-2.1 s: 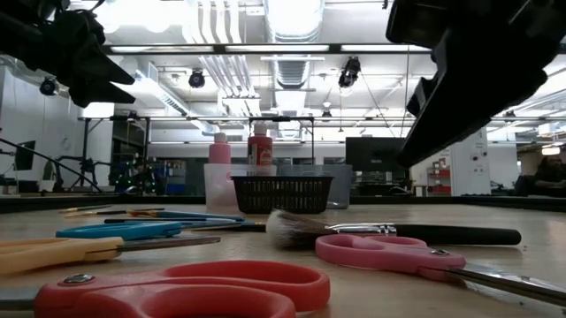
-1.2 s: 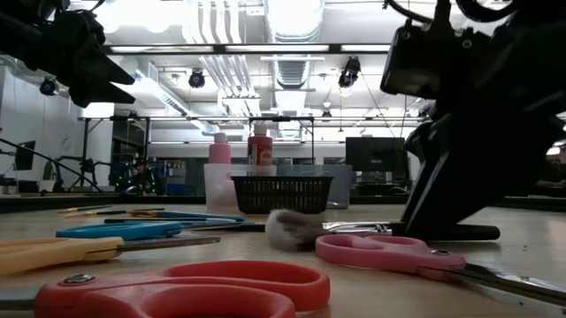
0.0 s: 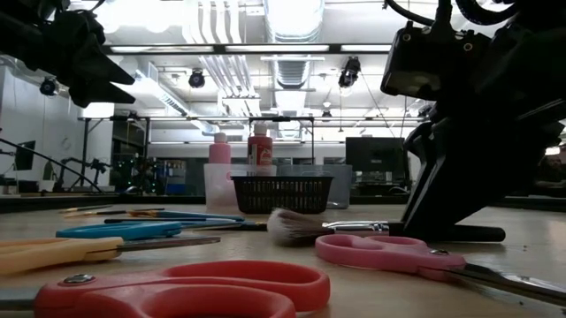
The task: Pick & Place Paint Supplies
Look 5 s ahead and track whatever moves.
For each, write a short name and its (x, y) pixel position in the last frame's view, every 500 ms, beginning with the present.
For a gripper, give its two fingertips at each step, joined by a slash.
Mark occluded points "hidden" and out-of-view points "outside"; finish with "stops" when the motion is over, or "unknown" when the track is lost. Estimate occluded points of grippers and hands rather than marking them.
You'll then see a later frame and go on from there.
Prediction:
large fluffy black-handled brush: (382, 231) (389, 229) (371, 146) (347, 124) (328, 124) (318, 157) (320, 189) (322, 198) (324, 202) stops
robot's right gripper: (411, 251)/(408, 248) (413, 238)/(409, 236) (387, 151)/(386, 151) (341, 107)/(345, 109) (329, 118)/(333, 121) (319, 158)/(323, 160) (321, 180)/(326, 181) (320, 180)/(325, 181) (317, 178)/(327, 181) (306, 128)/(315, 132) (297, 90)/(303, 96)

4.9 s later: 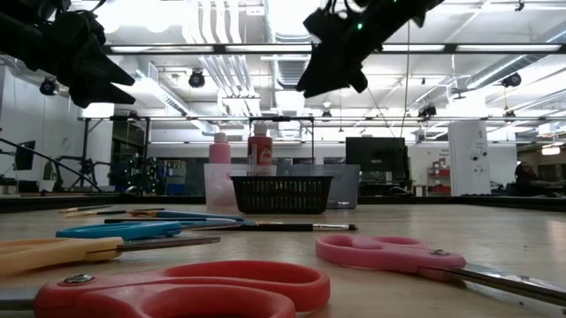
long dark brush with silver ferrule: (276, 227) (276, 227) (276, 227) (276, 227) (276, 227) (276, 227) (277, 226) (280, 226) (281, 203) (286, 136) (307, 89)
teal brush with gold ferrule: (195, 222) (195, 222) (195, 222) (195, 222) (195, 222) (203, 221) (217, 221) (223, 221) stops
robot's right gripper: (297, 90)/(303, 96) (310, 90)/(311, 99) (321, 161)/(319, 166) (315, 210)/(315, 209) (321, 240)/(320, 236) (325, 241)/(325, 239) (326, 241)/(326, 241) (326, 241)/(326, 241) (324, 212)/(324, 212) (317, 131)/(317, 131) (320, 82)/(320, 82)

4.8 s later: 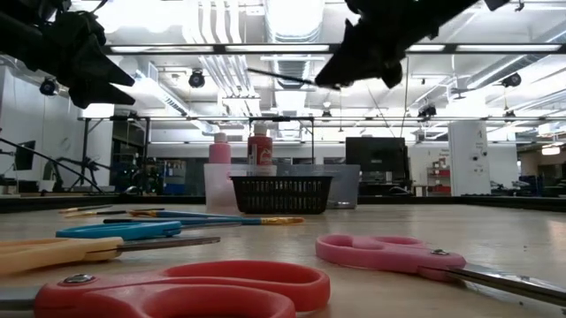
long dark brush with silver ferrule: (294, 79) (325, 104) (329, 146) (332, 173) (333, 190) (333, 202) stops
robot's right gripper: (317, 84)/(317, 84) (329, 104)/(329, 104) (332, 148)/(332, 148) (334, 177)/(334, 177) (331, 174)/(337, 176) (327, 155)/(332, 158) (311, 97)/(315, 100) (295, 83)/(298, 87) (272, 130)/(274, 133) (246, 193)/(250, 193) (252, 206)/(256, 206)

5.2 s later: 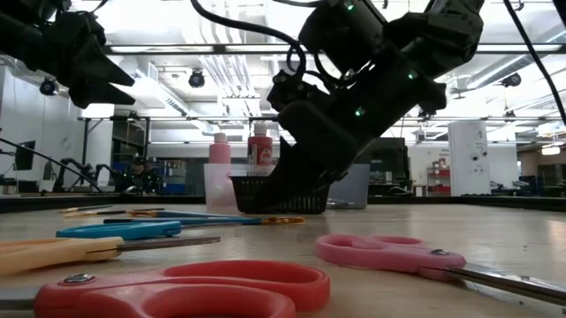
teal brush with gold ferrule: (223, 221) (224, 220) (225, 220) (225, 219) (225, 219) (226, 198) (254, 116) (299, 90) (335, 124) (340, 165) (333, 183)
small black brush with silver ferrule: (161, 220) (171, 219) (182, 218) (192, 217) stops
robot's right gripper: (252, 208)/(255, 207) (263, 223)/(266, 222) (266, 225)/(269, 224) (268, 226)/(269, 226) (269, 226)/(269, 226) (266, 197)/(266, 197) (274, 110)/(274, 111) (327, 84)/(328, 84) (349, 117)/(350, 117) (348, 164)/(349, 164) (338, 177)/(339, 177)

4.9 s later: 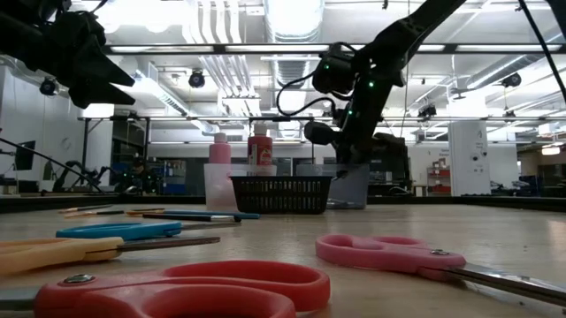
teal brush with gold ferrule: (333, 178) (333, 200) stops
robot's right gripper: (338, 177)/(339, 177) (336, 179)/(342, 180) (324, 152)/(330, 153) (295, 96)/(299, 98) (269, 65)/(271, 69) (263, 87)/(265, 90) (219, 136)/(223, 138) (201, 174)/(206, 176) (212, 197)/(218, 196) (209, 189)/(216, 188) (213, 189)/(221, 189)

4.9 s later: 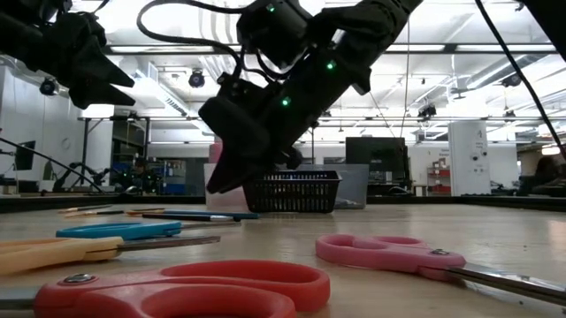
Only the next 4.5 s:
blue brush with orange bristles: (195, 214) (195, 214) (194, 214) (194, 214) (195, 214) (194, 214) (203, 211) (230, 186) (268, 146) (305, 105)
robot's right gripper: (210, 188)/(219, 189) (216, 201)/(225, 201) (225, 214)/(233, 213) (224, 217)/(231, 216) (229, 219)/(230, 219) (225, 214)/(226, 214) (236, 208)/(237, 207) (266, 179)/(266, 179) (283, 90)/(283, 90) (328, 76)/(329, 76)

